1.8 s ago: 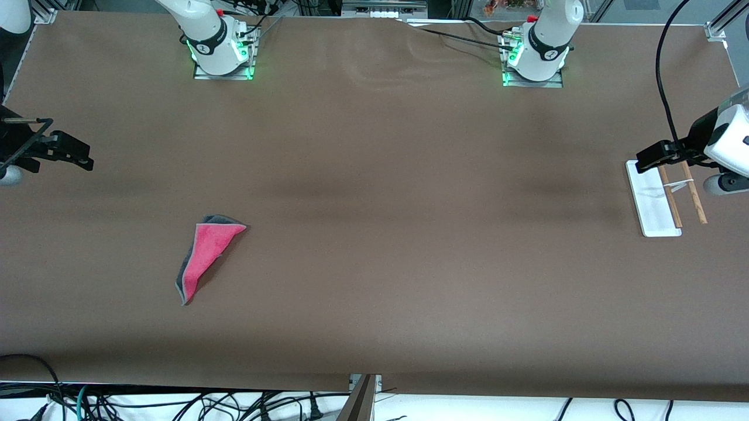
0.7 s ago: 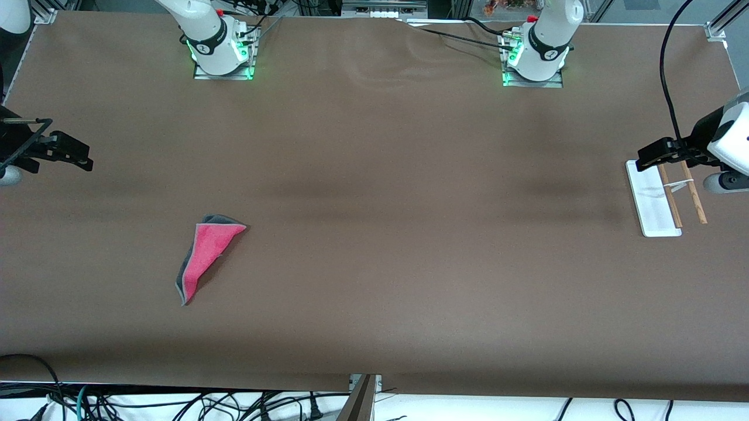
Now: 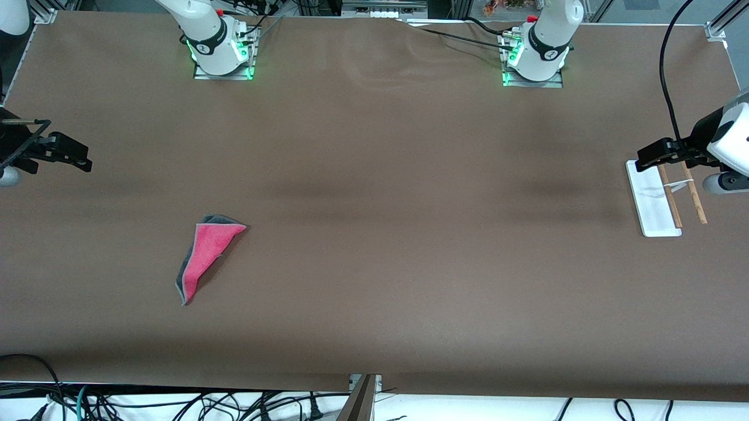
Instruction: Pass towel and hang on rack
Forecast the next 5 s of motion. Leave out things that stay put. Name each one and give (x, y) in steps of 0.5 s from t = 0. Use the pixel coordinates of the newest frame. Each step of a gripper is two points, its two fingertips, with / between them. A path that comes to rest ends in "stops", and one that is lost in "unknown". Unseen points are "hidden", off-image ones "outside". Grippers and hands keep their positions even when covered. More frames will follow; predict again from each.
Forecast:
pink and grey towel: (207, 251) (207, 251) (207, 251) (207, 251) (207, 251) (207, 251) (207, 251) (208, 252) (209, 255) (206, 279) (251, 268)
robot's left gripper: (638, 167)/(684, 163) (637, 174)/(681, 170) (655, 175)/(700, 169) (660, 175)/(705, 169) stops
robot's right gripper: (38, 169)/(88, 167) (39, 180)/(89, 179) (94, 230)/(136, 226) (146, 262)/(182, 257) (159, 276)/(193, 272) (162, 283)/(194, 281) (167, 286)/(199, 285) (181, 288)/(196, 287) (190, 293)/(191, 293) (177, 297)/(178, 297) (216, 267)/(218, 267)

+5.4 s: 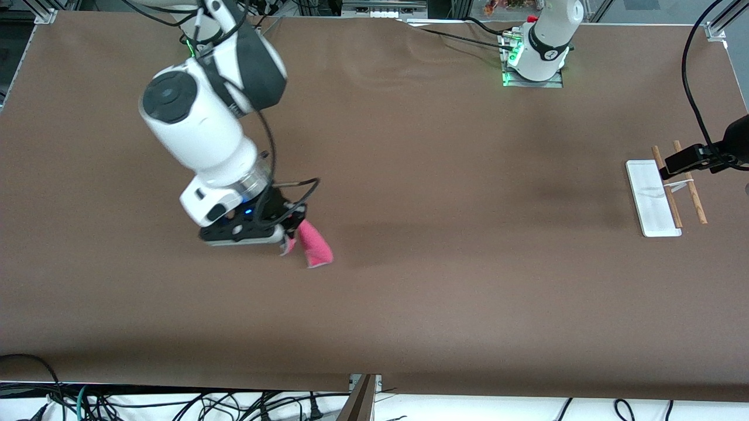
pink and grey towel: (308, 243) (369, 215) (430, 186) stops
robot's left gripper: (663, 174)/(708, 168) (660, 168)/(705, 162) (660, 169)/(705, 163) (658, 176)/(700, 169) (657, 179)/(697, 171) (595, 192)/(631, 190) (492, 194)/(522, 209) (434, 174)/(458, 196) (441, 172)/(460, 198) (449, 178)/(463, 209) (443, 178)/(456, 210)
robot's right gripper: (288, 236)/(289, 236) (366, 202)/(367, 202) (419, 180)/(421, 180) (421, 180)/(422, 180) (423, 177)/(425, 177) stops

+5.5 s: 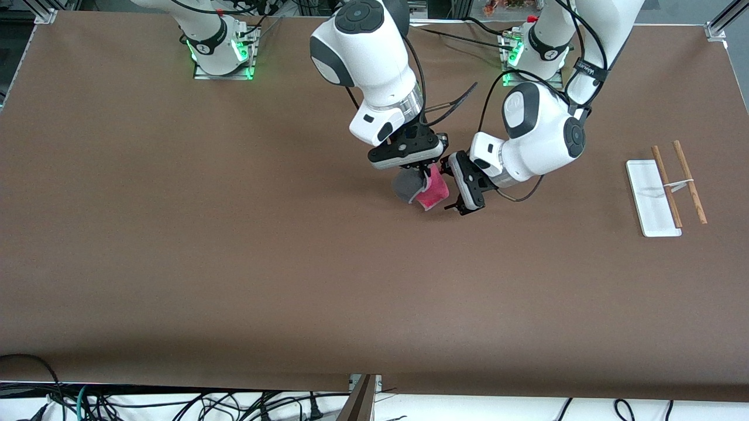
pink and grey towel: (424, 186) (426, 189) (436, 192) (501, 192) (566, 192) (628, 187) (665, 183) (675, 182) stops
robot's left gripper: (435, 177)/(447, 207) (433, 189)/(438, 200) (444, 200)/(444, 201) (480, 198)/(480, 199) (564, 192)/(564, 193) (649, 176)/(649, 177) (699, 173)/(699, 174) (708, 176)/(708, 177) (713, 173)/(715, 178) (708, 166)/(717, 193) (740, 160)/outside
robot's right gripper: (426, 175)/(427, 175) (427, 176)/(429, 175) (427, 176)/(429, 175) (400, 190)/(428, 184) (289, 241)/(331, 235) (179, 261)/(228, 258) (101, 211)/(145, 214) (60, 163)/(102, 170) (48, 155)/(95, 159) (48, 157)/(96, 160) (52, 160)/(99, 163)

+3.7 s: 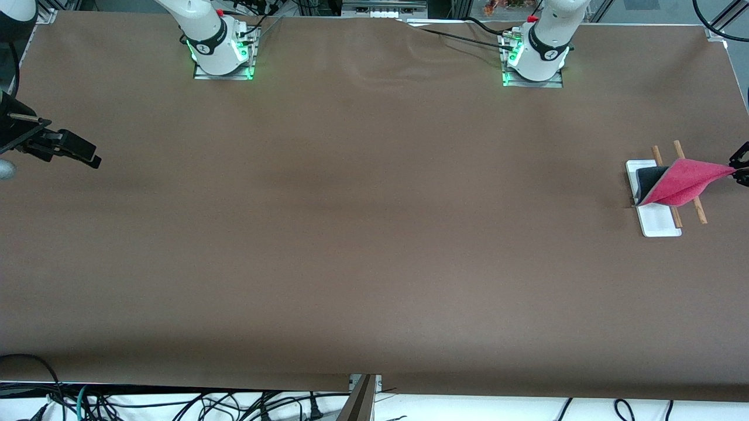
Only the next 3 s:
robot's left gripper: (715, 175)/(715, 175) (711, 168)/(717, 185) (718, 166)/(729, 196) outside outside (697, 159)/(729, 178) (613, 147)/(656, 153)

